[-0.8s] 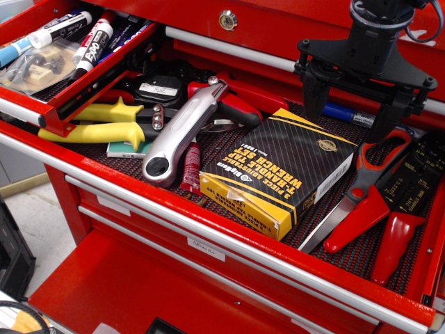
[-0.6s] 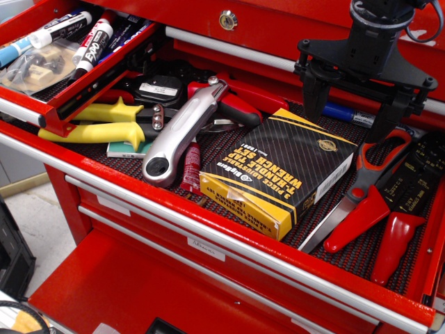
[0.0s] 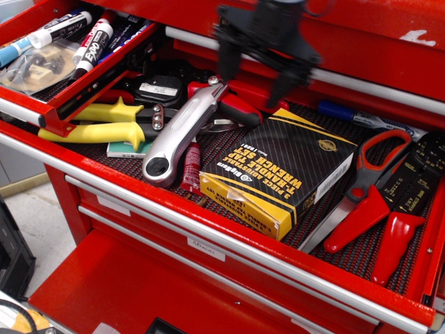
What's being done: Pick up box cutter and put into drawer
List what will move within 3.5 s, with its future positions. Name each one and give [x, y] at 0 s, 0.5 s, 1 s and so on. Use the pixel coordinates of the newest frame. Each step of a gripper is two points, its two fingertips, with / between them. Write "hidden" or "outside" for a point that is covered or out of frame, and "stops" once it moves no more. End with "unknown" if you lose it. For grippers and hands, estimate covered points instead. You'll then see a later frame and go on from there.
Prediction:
silver box cutter: [181, 134] [180, 133] [178, 133] [173, 125] [150, 86] [108, 36] [26, 0] [58, 63]
black robot gripper: [225, 82]/[270, 106] [168, 98]/[209, 115] [154, 122]/[193, 136] [158, 115]/[189, 129] [142, 73]/[172, 91] [111, 21]/[138, 43] outside [43, 0]/[72, 12]

